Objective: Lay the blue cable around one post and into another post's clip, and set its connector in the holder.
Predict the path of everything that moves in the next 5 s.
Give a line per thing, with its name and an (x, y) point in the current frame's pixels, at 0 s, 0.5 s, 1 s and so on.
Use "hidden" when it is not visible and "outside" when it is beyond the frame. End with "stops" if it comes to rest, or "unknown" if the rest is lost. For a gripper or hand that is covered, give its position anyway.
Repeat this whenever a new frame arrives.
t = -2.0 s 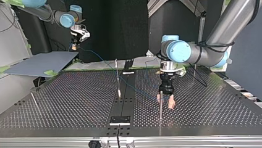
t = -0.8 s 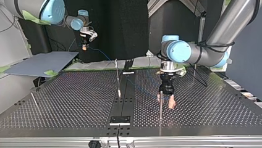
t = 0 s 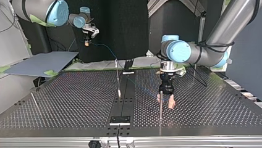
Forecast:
blue cable: (132, 81) (132, 82) (133, 81) (132, 81) (133, 80) (135, 79) (136, 79) stops
robot's left gripper: (165, 99) (165, 99) (165, 98) (163, 95) (164, 95) (165, 93) (165, 89) (162, 83) (165, 78) (172, 73) (179, 67)
robot's right gripper: (88, 43) (89, 46) (91, 50) (85, 53) (86, 53) (88, 53) stops

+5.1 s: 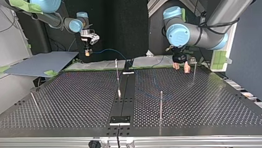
robot's left gripper: (181, 66) (191, 62) (196, 70) (196, 76) (185, 89) (179, 98) (180, 95) (181, 91) stops

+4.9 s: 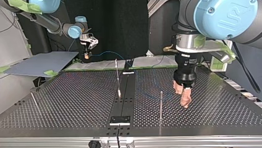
blue cable: (137, 78) (137, 78) (137, 78) (138, 78) (139, 78) (140, 78) (141, 78) (142, 78) (144, 77) stops
robot's left gripper: (182, 90) (179, 88) (164, 76) (148, 64) (138, 51) (134, 36) (131, 24) (141, 20) (136, 26) (130, 34) (126, 38)
robot's right gripper: (88, 56) (88, 55) (89, 55) (89, 55) (90, 55) (89, 57) (90, 57) (93, 56) stops

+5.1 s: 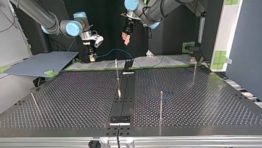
blue cable: (146, 77) (147, 77) (148, 76) (148, 76) (148, 76) (147, 76) (148, 76) (150, 75) stops
robot's left gripper: (126, 38) (122, 41) (119, 42) (119, 46) (120, 49) (120, 50) (121, 51) (121, 51) (122, 55) (125, 57) (125, 61)
robot's right gripper: (94, 58) (94, 59) (96, 58) (97, 58) (98, 57) (96, 57) (92, 58) (94, 56) (93, 57) (90, 59) (87, 59)

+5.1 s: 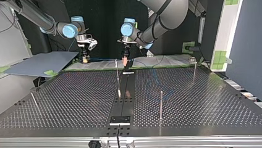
blue cable: (150, 74) (150, 74) (150, 74) (150, 74) (147, 75) (147, 76) (146, 76) (144, 76) (142, 77) stops
robot's left gripper: (125, 61) (125, 62) (126, 61) (127, 62) (128, 65) (127, 66) (129, 64) (127, 61) (122, 57) (121, 55) (121, 55)

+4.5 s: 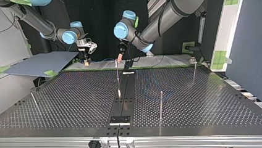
robot's left gripper: (121, 55) (121, 55) (121, 55) (119, 51) (127, 50) (139, 59) (151, 71) (168, 79) (180, 87) (169, 81) (172, 89)

